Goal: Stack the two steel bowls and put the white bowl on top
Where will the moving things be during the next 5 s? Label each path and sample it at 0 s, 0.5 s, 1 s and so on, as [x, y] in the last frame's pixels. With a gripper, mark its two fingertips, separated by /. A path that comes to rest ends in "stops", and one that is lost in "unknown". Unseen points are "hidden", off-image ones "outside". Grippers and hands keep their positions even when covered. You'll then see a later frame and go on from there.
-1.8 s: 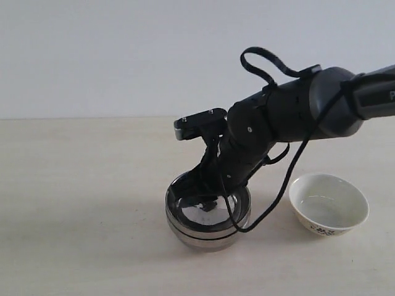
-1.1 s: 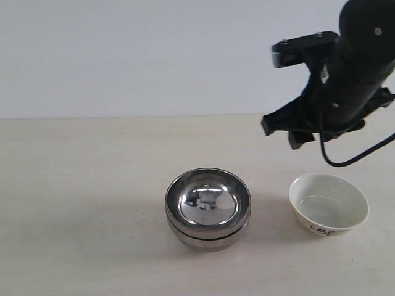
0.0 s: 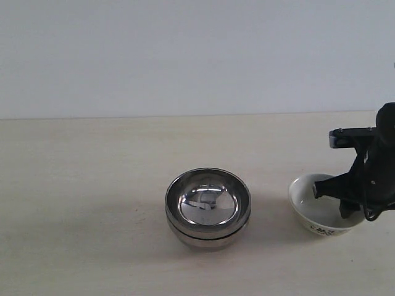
white ceramic bowl: [328, 204] [320, 200] [314, 177] [263, 168] [222, 163] [215, 178] [210, 186] [210, 183] [209, 179] [206, 191] [208, 197]
robot's right gripper: [342, 216]/[363, 215] [339, 213]/[349, 213] [338, 181]/[338, 181] [298, 150]/[298, 150] [235, 167]/[235, 167] [229, 186]/[230, 186] [230, 186]/[231, 186] [230, 188]/[231, 188] [224, 168]/[224, 168] [224, 187]/[224, 187] [229, 192]/[230, 192]

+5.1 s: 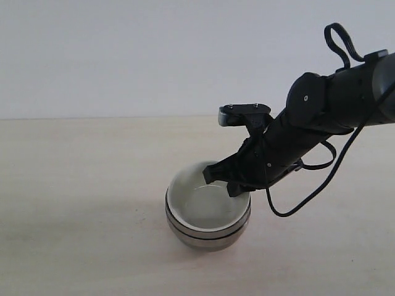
robot's right gripper: [229, 192]/[230, 192] [227, 192]/[232, 191] [215, 181]/[234, 179] [212, 178]/[231, 175] [220, 177]/[238, 172] [203, 193]/[210, 191] [199, 219]/[199, 219] [213, 211]/[213, 211] [187, 204]/[188, 204] [196, 219]/[197, 219] [192, 227]/[192, 227]

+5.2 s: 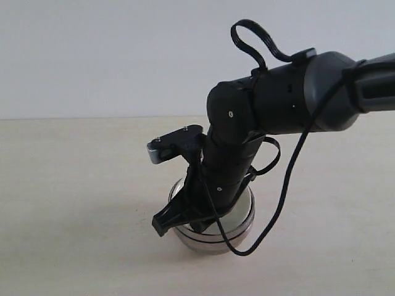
robot's right gripper: [192, 230]/[192, 229] [223, 168]/[223, 168] [233, 163]/[233, 163] [317, 96]/[317, 95] outside outside outside outside outside outside outside

